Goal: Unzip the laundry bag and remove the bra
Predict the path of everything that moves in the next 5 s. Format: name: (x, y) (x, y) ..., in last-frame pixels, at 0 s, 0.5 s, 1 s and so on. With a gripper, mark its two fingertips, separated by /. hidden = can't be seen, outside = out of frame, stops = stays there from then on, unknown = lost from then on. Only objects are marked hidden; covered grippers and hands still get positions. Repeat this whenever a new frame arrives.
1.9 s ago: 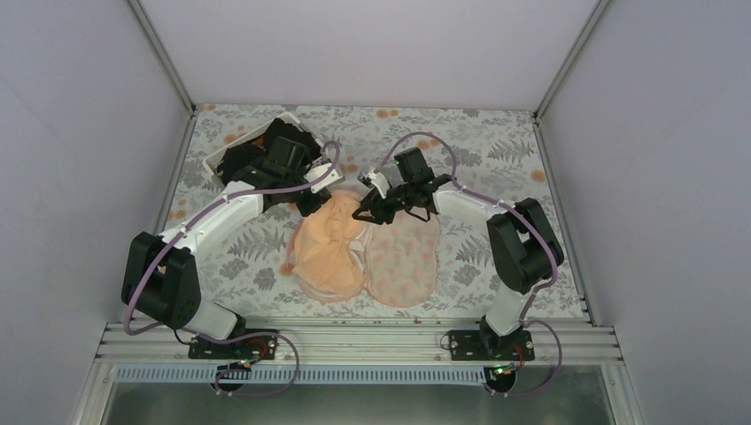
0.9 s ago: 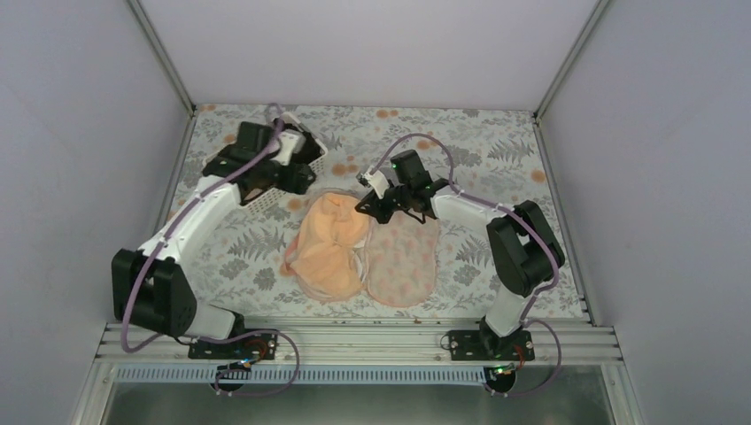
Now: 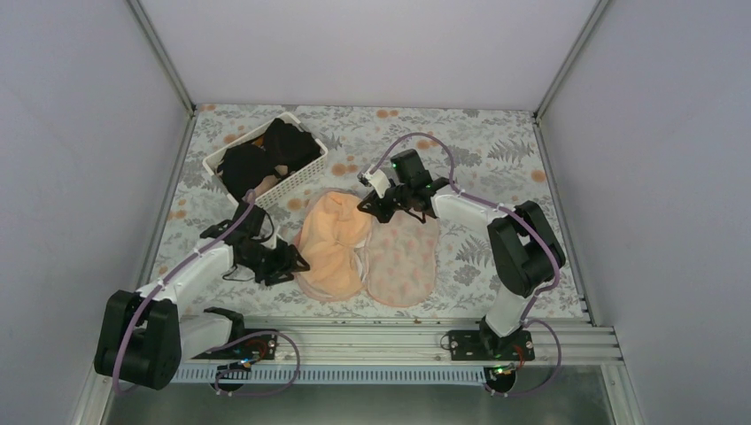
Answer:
peach bra: (330, 244) (332, 242) (326, 208) (294, 147) (258, 143) (257, 149) (261, 150) (260, 154) (259, 155) (268, 153) (267, 153)
robot's left gripper: (293, 277)/(308, 267) (303, 267)/(310, 262) (300, 220)/(301, 219) (261, 139)/(261, 139) (203, 139)/(203, 139) (214, 150)/(214, 150) (218, 159)/(219, 159) (209, 157)/(226, 159) (211, 128)/(234, 135) (250, 152)/(266, 158) (249, 149)/(266, 153)
robot's right gripper: (358, 208)/(359, 207) (358, 206)/(358, 205) (358, 198)/(358, 197) (331, 130)/(332, 128) (302, 131)/(303, 130) (306, 138)/(307, 138) (308, 140)/(314, 137) (313, 133)/(325, 127) (320, 125)/(334, 116) (323, 145)/(337, 136) (324, 150)/(338, 142)

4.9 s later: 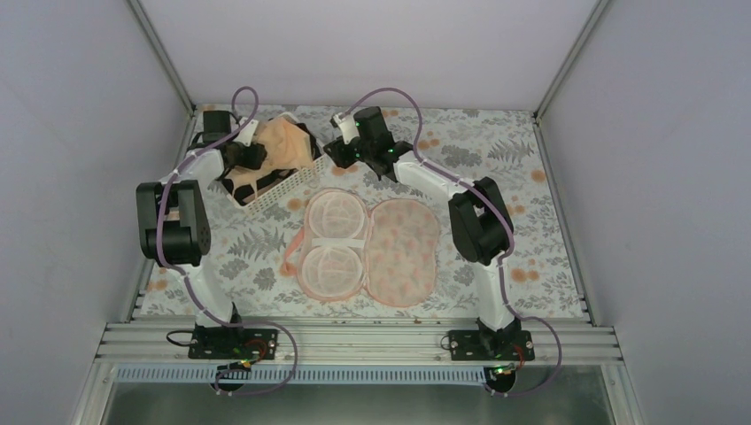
robot's left gripper: (249, 149)/(266, 154) (241, 123)/(263, 129) (229, 117)/(257, 126) (268, 195)/(289, 196) (286, 243)/(304, 235) (291, 252)/(307, 245) (308, 255)/(308, 254) (323, 250)/(324, 250) (329, 250)/(329, 250) (331, 249)/(331, 249) (327, 244)/(328, 244)
robot's right gripper: (324, 149)/(338, 141) (324, 150)/(339, 140) (363, 148)/(385, 139) (416, 216)/(440, 219) (422, 244)/(440, 247) (427, 236)/(428, 237) (421, 210)/(422, 210) (375, 207)/(376, 207) (339, 215)/(340, 215) (329, 226)/(330, 226) (318, 215)/(334, 216)

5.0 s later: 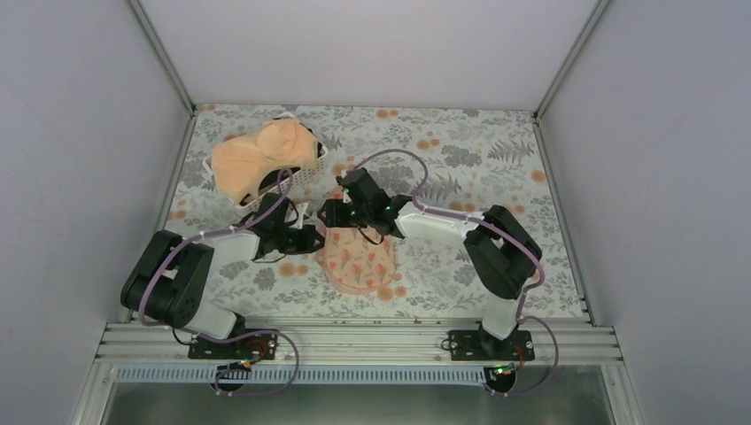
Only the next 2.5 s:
robot's left gripper: (325, 243)/(327, 242) (294, 228)/(313, 224) (266, 164)/(296, 172) (250, 182)/(284, 192) (241, 185)/(277, 195) (240, 176)/(276, 187)
robot's right gripper: (318, 214)/(335, 215) (356, 180)/(388, 180) (429, 175)/(466, 167) (455, 184)/(491, 179) stops

